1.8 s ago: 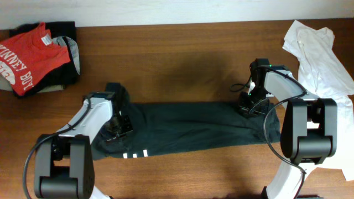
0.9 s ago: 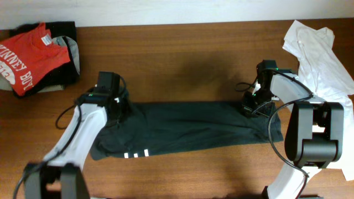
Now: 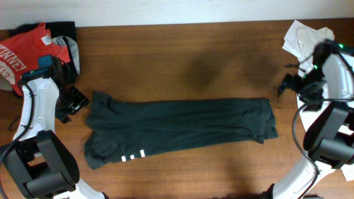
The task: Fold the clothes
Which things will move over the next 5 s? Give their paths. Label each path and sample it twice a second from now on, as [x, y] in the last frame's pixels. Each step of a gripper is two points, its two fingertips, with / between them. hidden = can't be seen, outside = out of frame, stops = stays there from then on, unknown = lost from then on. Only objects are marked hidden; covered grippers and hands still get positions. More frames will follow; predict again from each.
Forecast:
dark Nike T-shirt: [173, 126] [168, 126] [169, 125] [169, 125] [169, 125] [169, 125] [194, 123] [199, 121] [202, 121] [205, 121] [185, 120]
robot's left gripper: [71, 118]/[81, 109] [73, 120]/[89, 105] [73, 121]/[89, 105] [78, 120]/[96, 105] [81, 120]/[102, 103] [81, 120]/[102, 102] [81, 120]/[102, 102] [81, 119]/[102, 102] [123, 131]/[144, 119] [153, 126]/[157, 124] [89, 101]/[89, 101]
robot's right gripper: [277, 95]/[301, 109] [248, 122]/[248, 123] [228, 109]/[228, 110] [243, 99]/[267, 109] [243, 111]/[263, 123] [229, 113]/[248, 122] [255, 115]/[255, 115] [257, 105]/[259, 106] [260, 111]/[286, 119] [258, 112]/[284, 120] [258, 106]/[284, 115]

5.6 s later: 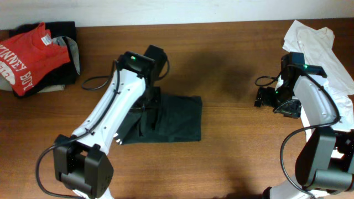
dark Nike T-shirt: [162, 118] [168, 117] [170, 117] [169, 116] [168, 116] [169, 115] [169, 117] [169, 117] [178, 118] [178, 119] [182, 118]
robot's left gripper: [144, 109]/[144, 109] [176, 111]/[176, 111] [189, 111]/[204, 117] [122, 104]/[150, 103] [145, 122]/[169, 122] [178, 132]/[184, 133] [149, 97]/[175, 97] [173, 99]/[176, 99] [209, 94]/[211, 94] [178, 113]/[198, 116] [212, 124]/[226, 127]

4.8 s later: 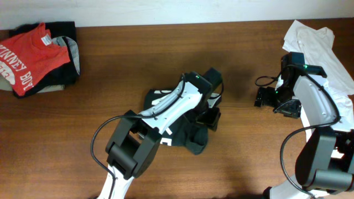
dark Nike T-shirt: [179, 119] [186, 117] [190, 116] [187, 111] [98, 53] [34, 49] [35, 54] [36, 57] stops
robot's left gripper: [201, 127]/[215, 130] [220, 110]/[243, 115] [139, 109]/[161, 105] [168, 116]/[171, 116] [82, 42]/[83, 42] outside/[4, 52] [0, 23]/[30, 12] [101, 10]/[135, 17] stops
robot's right gripper: [258, 106]/[284, 114] [258, 106]/[284, 114] [258, 106]/[284, 114] [258, 106]/[284, 114] [258, 106]/[284, 114] [258, 106]/[284, 114] [262, 94]/[287, 102] [271, 93]/[302, 100] [273, 131]/[309, 128] [246, 119]/[275, 111] [238, 124]/[264, 118]

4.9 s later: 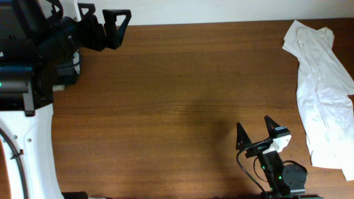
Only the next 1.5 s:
robot's left gripper: [101, 10]/[135, 17] [101, 10]/[135, 17] [103, 13]/[136, 20] [92, 112]/[123, 114]

